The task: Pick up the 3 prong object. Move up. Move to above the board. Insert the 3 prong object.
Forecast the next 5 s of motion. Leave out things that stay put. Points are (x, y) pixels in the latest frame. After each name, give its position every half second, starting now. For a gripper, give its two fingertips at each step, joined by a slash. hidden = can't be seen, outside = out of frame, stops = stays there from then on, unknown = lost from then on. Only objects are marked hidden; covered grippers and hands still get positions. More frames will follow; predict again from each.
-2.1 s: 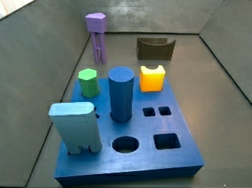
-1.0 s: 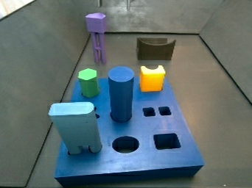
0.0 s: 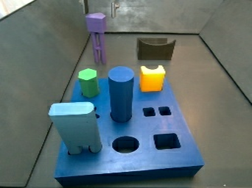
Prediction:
purple three-prong object: (98, 36) (98, 36) (98, 36) (99, 36) (100, 36) (99, 31) (99, 19) (96, 2) (94, 0) (95, 0) (106, 0)
gripper: (114, 17)/(89, 14) (113, 20)/(88, 18) (112, 28)/(87, 26) (106, 27)/(95, 26) (107, 26)/(96, 26) (106, 21)/(95, 20) (106, 6)/(93, 6) outside outside outside outside

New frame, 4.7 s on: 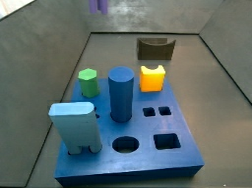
purple three-prong object: (96, 0) (113, 0) (116, 0) (119, 0) (120, 6) (120, 11) (121, 18) (119, 31) (116, 42) (117, 49) (116, 54)
gripper: outside outside outside outside outside outside outside (122, 11)/(112, 7) (119, 28)/(111, 23) (120, 38)/(112, 31) (119, 44)/(112, 37)

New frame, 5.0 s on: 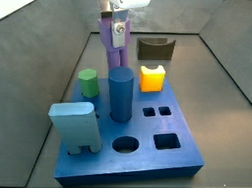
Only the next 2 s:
purple three-prong object: (116, 54) (116, 55) (116, 55) (117, 57) (107, 72)
blue board with holes: (126, 128) (126, 128) (126, 128) (126, 127) (120, 124)
gripper: (119, 44)/(112, 37) (119, 45)/(112, 38) (121, 45)/(112, 38) (123, 49)/(112, 43) (113, 66)/(103, 60)

